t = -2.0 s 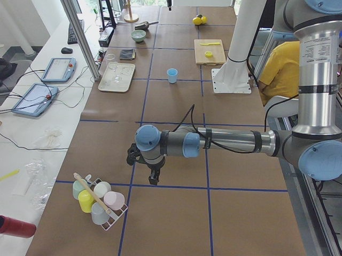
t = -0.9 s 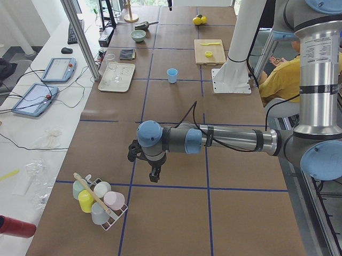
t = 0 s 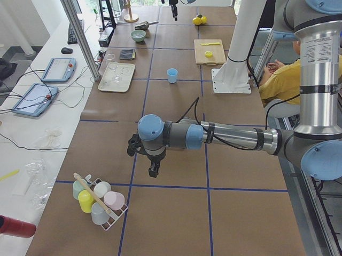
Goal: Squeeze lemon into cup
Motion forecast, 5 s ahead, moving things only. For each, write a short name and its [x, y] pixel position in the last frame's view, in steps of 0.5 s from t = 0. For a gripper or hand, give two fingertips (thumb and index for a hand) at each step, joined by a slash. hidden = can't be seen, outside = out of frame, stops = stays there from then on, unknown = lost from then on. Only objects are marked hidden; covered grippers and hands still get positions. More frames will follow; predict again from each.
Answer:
hand on the left: [271, 67]/[270, 63] [271, 68]/[272, 65] [269, 69]/[271, 67] [268, 70]/[268, 68] [267, 72]/[265, 69] stops
hand on the right: [276, 60]/[268, 65] [277, 63]/[271, 67] [277, 66]/[272, 69] [276, 68]/[271, 70] [276, 68]/[271, 70] [276, 67]/[271, 69] [277, 66]/[271, 68] [288, 53]/[285, 52] [295, 44]/[293, 42] [292, 44]/[288, 45] [290, 44]/[283, 47]
robot's right gripper: [175, 21]/[173, 18] [188, 38]/[187, 35] [205, 49]/[204, 45] [207, 52]/[207, 47] [208, 55]/[208, 50] [207, 57]/[207, 51] [207, 57]/[207, 52] [206, 56]/[206, 53] [206, 55]/[206, 52] [205, 53]/[205, 50] [204, 50]/[204, 48]

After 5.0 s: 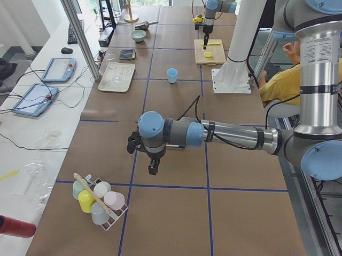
lemon slice: [207, 48] [197, 52] [188, 56] [181, 61] [176, 65] [173, 68] hidden hidden hidden hidden hidden
hand on the left: [267, 73]/[265, 70] [267, 72]/[267, 70] [268, 72]/[270, 69] [268, 71]/[271, 68] [269, 71]/[272, 69] [269, 71]/[271, 69] [268, 71]/[268, 69] [268, 71]/[268, 69] [269, 71]/[271, 69] outside outside
hand on the right: [290, 44]/[283, 47] [283, 53]/[277, 56] [276, 63]/[271, 65] [273, 68]/[268, 70] [273, 68]/[268, 70] [273, 68]/[268, 71] [273, 68]/[268, 71] [273, 68]/[268, 71] [273, 68]/[268, 71] outside outside
robot's left gripper: [156, 171]/[161, 153] [155, 171]/[161, 153] [155, 171]/[161, 153] [155, 171]/[161, 153] [155, 170]/[161, 152] [156, 169]/[161, 151] [156, 169]/[161, 151] [153, 166]/[159, 149] [149, 161]/[155, 145] [151, 151]/[154, 138] [153, 150]/[156, 137]
robot's right gripper: [204, 50]/[204, 48] [196, 50]/[197, 48] [186, 56]/[187, 54] [176, 62]/[178, 61] [170, 67]/[172, 65] [168, 71]/[171, 69] [168, 71]/[172, 68] [169, 70]/[173, 66] [168, 54]/[172, 50] [167, 45]/[169, 41] [167, 45]/[169, 40]

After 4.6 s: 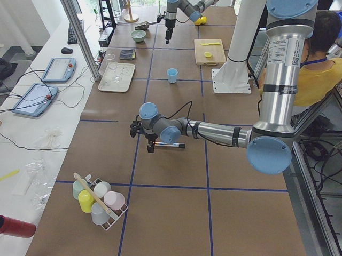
steel muddler with black tip: [167, 145] [167, 145] [167, 145] [167, 145] [167, 146] [166, 128] [166, 106] [166, 83] [166, 60] [169, 53] [168, 52]
robot's left gripper: [152, 151]/[155, 138] [154, 150]/[157, 137] [156, 150]/[159, 138] [155, 151]/[158, 141] [156, 148]/[157, 144] [155, 131]/[156, 127] [154, 95]/[157, 91] [156, 69]/[159, 65] [158, 55]/[160, 51] [160, 45]/[162, 42] [160, 44]/[163, 41]

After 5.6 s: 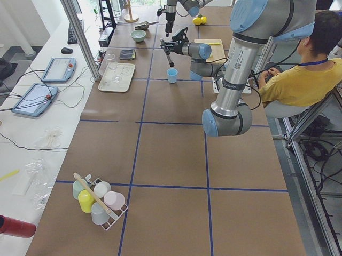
steel muddler with black tip: [167, 53] [168, 56] [169, 60] [170, 63] [170, 64] [170, 66] [170, 63] [170, 59] [168, 57] [164, 62] [159, 67]
robot's left gripper: [161, 47]/[164, 44] [162, 51]/[164, 48] [163, 54]/[165, 51] [165, 57]/[167, 54] [165, 58]/[167, 56] [165, 59]/[167, 57] [165, 59]/[167, 57] [165, 53]/[167, 51] [163, 41]/[166, 39] [159, 39]/[162, 37] [154, 54]/[156, 52]

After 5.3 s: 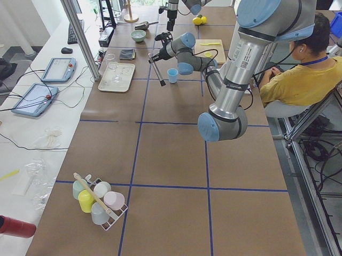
steel muddler with black tip: [157, 69] [161, 92] [164, 112] [165, 131] [166, 140] [167, 142] stops
robot's left gripper: [150, 61]/[153, 60] [152, 88]/[155, 86] [154, 116]/[155, 112] [154, 137]/[155, 134] [156, 145]/[157, 142] stops

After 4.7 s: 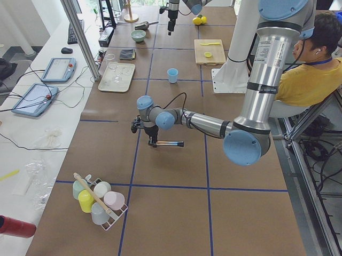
robot's left gripper: [155, 147]/[156, 144] [155, 148]/[156, 142] [149, 141]/[151, 131] [131, 134]/[136, 121] [131, 156]/[140, 141] [137, 172]/[145, 155] [143, 177]/[149, 159] [151, 183]/[155, 164] [148, 184]/[154, 165] [149, 185]/[154, 166] [153, 185]/[157, 166]
robot's right gripper: [169, 36]/[172, 32] [169, 36]/[172, 32] [169, 35]/[172, 31] [169, 31]/[171, 28] [170, 23]/[171, 19] [171, 16]/[170, 11] [174, 14]/[172, 11] [174, 11]/[173, 8] stops

